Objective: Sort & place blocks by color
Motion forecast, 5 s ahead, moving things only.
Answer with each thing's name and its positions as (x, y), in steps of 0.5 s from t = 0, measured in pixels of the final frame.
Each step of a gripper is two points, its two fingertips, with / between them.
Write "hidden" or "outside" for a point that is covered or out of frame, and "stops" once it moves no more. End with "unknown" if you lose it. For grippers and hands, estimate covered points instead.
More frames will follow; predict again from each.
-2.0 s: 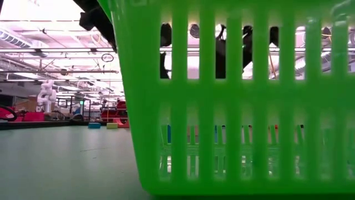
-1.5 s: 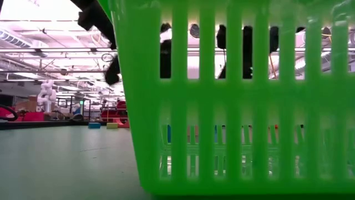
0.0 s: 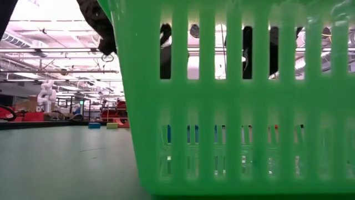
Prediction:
plain wooden block: hidden hidden (196, 65) (197, 68) (199, 73) (203, 67) (204, 67) hidden hidden hidden hidden
left gripper: (186, 106)/(200, 102) (191, 85)/(202, 81) (196, 69)/(204, 65) (195, 71)/(203, 67) (195, 74)/(203, 70) (200, 64)/(207, 61) (199, 66)/(207, 58) (187, 80)/(201, 67) (167, 95)/(186, 86) (147, 110)/(172, 106) (145, 112)/(174, 108)
right gripper: (236, 100)/(258, 104) (218, 78)/(233, 82) (204, 60)/(214, 65) (204, 62)/(214, 66) (204, 62)/(213, 69) (205, 60)/(213, 67) (225, 72)/(233, 76) (253, 90)/(263, 93) (254, 94)/(264, 96) (255, 97)/(265, 99) (241, 90)/(250, 94)

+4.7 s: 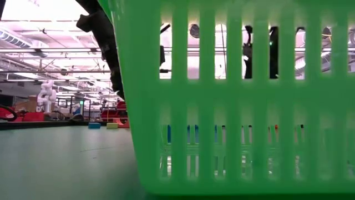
blue block: (168, 134) (168, 134) (168, 134) (168, 134) (168, 134) hidden (168, 50) hidden hidden hidden hidden
left gripper: (139, 117)/(166, 113) (150, 108)/(179, 104) (155, 121)/(183, 115) (166, 136)/(182, 132) (169, 138)/(180, 135) (170, 108)/(181, 105) (166, 58)/(179, 54) (49, 35)/(45, 19) outside outside outside
right gripper: (255, 98)/(265, 101) (232, 84)/(241, 89) (235, 92)/(245, 96) (236, 93)/(246, 97) (231, 84)/(241, 89) (229, 79)/(239, 84) (229, 67)/(238, 72) (234, 80)/(244, 84) (276, 92)/(287, 96) (286, 93)/(298, 96) (286, 91)/(299, 96)

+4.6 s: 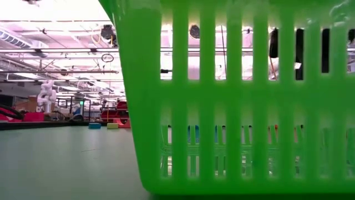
left gripper: outside outside outside (132, 69)/(146, 60) (131, 67)/(144, 59) (128, 64)/(142, 56) (128, 64)/(142, 56) (128, 63)/(143, 56) (130, 62)/(144, 55) stops
right gripper: (286, 92)/(298, 96) (286, 91)/(299, 95) (286, 90)/(299, 95) (280, 87)/(293, 93) (275, 88)/(288, 92) (273, 86)/(287, 90) (272, 66)/(284, 68) (269, 64)/(282, 66) (270, 54)/(284, 57) (270, 66)/(286, 71) (265, 75)/(285, 81)

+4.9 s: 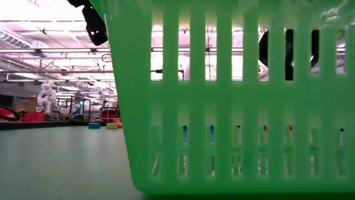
red arch block: (123, 123) (123, 123) (123, 123) (123, 123) (123, 123) (126, 123) hidden hidden (195, 54) (197, 48) (198, 48)
left gripper: (129, 58)/(143, 51) (126, 69)/(143, 63) (128, 93)/(145, 89) (125, 104)/(143, 102) (122, 119)/(139, 118) (123, 125)/(135, 125) (145, 109)/(155, 107) (174, 80)/(183, 76) (195, 51)/(202, 47) (197, 44)/(204, 40) (198, 44)/(204, 40)
right gripper: (270, 81)/(288, 86) (248, 51)/(272, 58) (244, 40)/(256, 43) (230, 60)/(242, 63) (221, 74)/(232, 77) (221, 75)/(232, 78) (213, 66)/(222, 71) (203, 61)/(209, 68) (196, 56)/(202, 64) (195, 47)/(203, 51) (196, 44)/(203, 48)

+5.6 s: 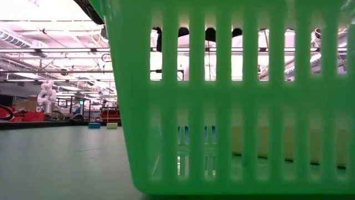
red arch block: (199, 48) (203, 64) hidden hidden hidden hidden hidden hidden hidden hidden hidden
flat blue rectangular block: (94, 126) (94, 126) (94, 126) (94, 126) (94, 126) (94, 126) (96, 123) (97, 123) (108, 110) (115, 103) hidden
left gripper: (198, 43)/(205, 39) (187, 51)/(198, 42) (168, 77)/(183, 66) (122, 102)/(140, 100) (104, 107)/(121, 108) (93, 119)/(108, 119) (88, 122)/(101, 122) (90, 126)/(101, 127) (104, 112)/(114, 111) (116, 93)/(126, 91) (105, 68)/(114, 63)
right gripper: (196, 41)/(202, 44) (199, 62)/(206, 66) (199, 86)/(207, 91) (199, 86)/(207, 91) (196, 97)/(209, 100) (197, 92)/(213, 94) (194, 93)/(211, 98) stops

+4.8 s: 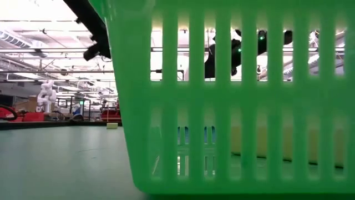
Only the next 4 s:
left gripper: (123, 78)/(133, 74) (77, 53)/(87, 48) outside outside outside outside (126, 93)/(142, 86) (128, 108)/(145, 103) (129, 124)/(147, 119)

